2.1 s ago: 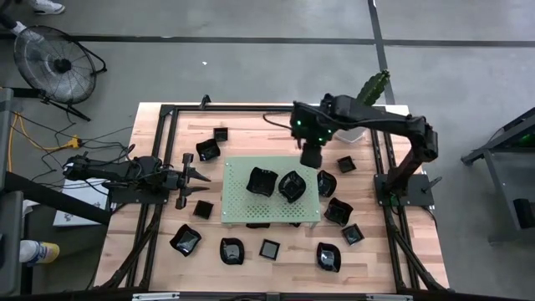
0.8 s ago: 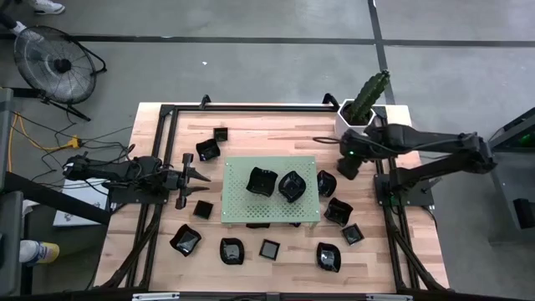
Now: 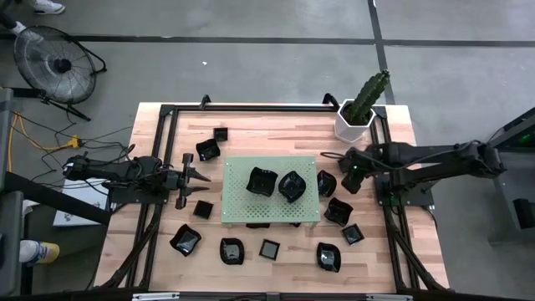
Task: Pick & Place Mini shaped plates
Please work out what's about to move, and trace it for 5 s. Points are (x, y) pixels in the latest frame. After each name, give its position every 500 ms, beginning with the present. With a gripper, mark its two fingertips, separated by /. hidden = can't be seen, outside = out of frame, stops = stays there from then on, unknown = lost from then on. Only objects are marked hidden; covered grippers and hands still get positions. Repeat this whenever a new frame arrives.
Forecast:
robot's right gripper: (349, 175)/(352, 170) (340, 169)/(345, 166) (340, 166)/(346, 163) (339, 167)/(345, 164) (338, 165)/(343, 162) (337, 166)/(343, 163) (337, 166)/(343, 163) (337, 166)/(343, 163) (338, 168)/(343, 165) stops

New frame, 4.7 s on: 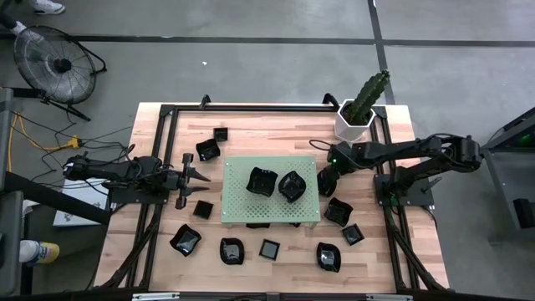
small black square plate: (346, 164) (345, 163) (345, 163) (344, 161) (340, 155) (330, 147) (314, 144) (301, 145) (291, 153) (279, 163) (276, 165)
robot's right gripper: (339, 167)/(340, 166) (339, 168)/(340, 167) (340, 166)/(340, 166) (339, 164)/(340, 163) (337, 162)/(337, 162) (330, 143)/(330, 143) (314, 142)/(314, 142) (305, 152)/(305, 152) (297, 162)/(297, 162) (282, 172)/(282, 172) (281, 172)/(281, 172)

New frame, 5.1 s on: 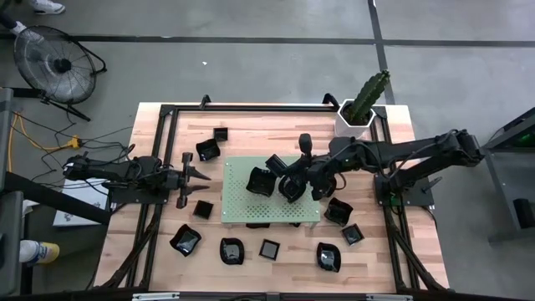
small black square plate: (276, 165) (278, 166) (281, 143) (279, 129) (279, 123) (279, 121) (280, 112) (280, 102) (279, 104) (274, 111) (271, 118)
robot's left gripper: (211, 180)/(210, 187) (207, 157)/(209, 163) (204, 149)/(207, 156) (215, 133)/(223, 148) (244, 121)/(252, 137) (259, 110)/(263, 128) (259, 107)/(265, 124) (256, 99)/(265, 114) (268, 121)/(264, 129) (268, 124)/(260, 123) (266, 121)/(257, 120)
robot's right gripper: (281, 172)/(281, 172) (282, 170)/(282, 170) (284, 150)/(284, 150) (281, 130)/(281, 130) (284, 126)/(284, 126) (283, 128)/(283, 128) (282, 116)/(282, 116) (282, 108)/(282, 108) (281, 110)/(281, 110) (277, 116)/(277, 116) (274, 123)/(274, 123)

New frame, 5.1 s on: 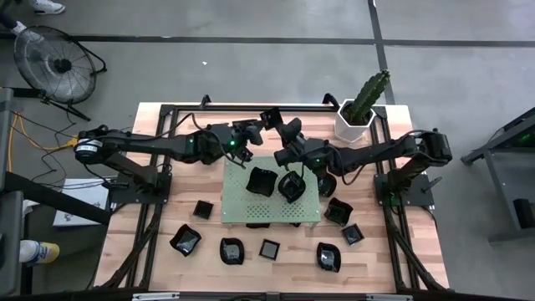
small black square plate: (271, 119) (271, 119) (270, 120) (270, 120) (269, 120) (268, 121) (268, 121) (263, 122) (250, 133) (238, 143) (233, 164)
robot's left gripper: (265, 120)/(257, 119) (266, 122)/(260, 122) (266, 122)/(260, 121) (265, 122)/(261, 122) (264, 122)/(262, 122) (263, 122)/(263, 122) (263, 122)/(263, 122) (260, 119)/(260, 119) (246, 114)/(246, 114) (233, 144)/(233, 144) (230, 167)/(230, 167)
robot's right gripper: (274, 124)/(274, 124) (273, 125)/(273, 125) (273, 126)/(273, 125) (273, 126)/(273, 126) (272, 126)/(272, 126) (273, 126)/(273, 126) (272, 127)/(272, 126) (273, 128)/(273, 121) (285, 119)/(288, 112) (291, 114)/(295, 107) (291, 114)/(295, 107)

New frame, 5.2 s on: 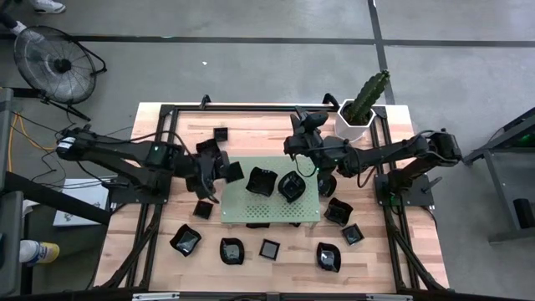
small black square plate: (232, 172) (235, 182) (239, 183) stops
robot's left gripper: (228, 175)/(228, 175) (231, 184)/(231, 184) (233, 184)/(233, 184) (238, 185)/(238, 185) (239, 185)/(239, 185) (235, 184)/(235, 184) (237, 184)/(235, 185) (235, 174)/(233, 175) (223, 152)/(222, 154) (210, 117)/(210, 120) (205, 106)/(207, 112)

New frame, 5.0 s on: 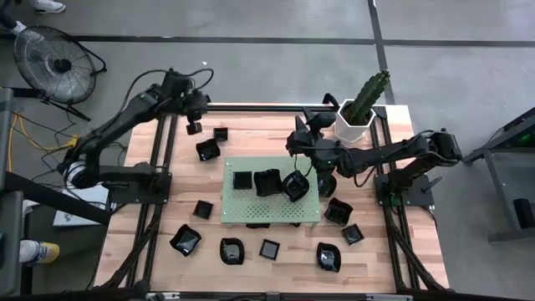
robot's left gripper: (205, 106)/(207, 112) (209, 111)/(210, 119) (213, 111)/(215, 119) (215, 117)/(216, 125) (216, 119)/(216, 127) (219, 121)/(219, 129) (218, 123)/(218, 131) (219, 124)/(218, 132) stops

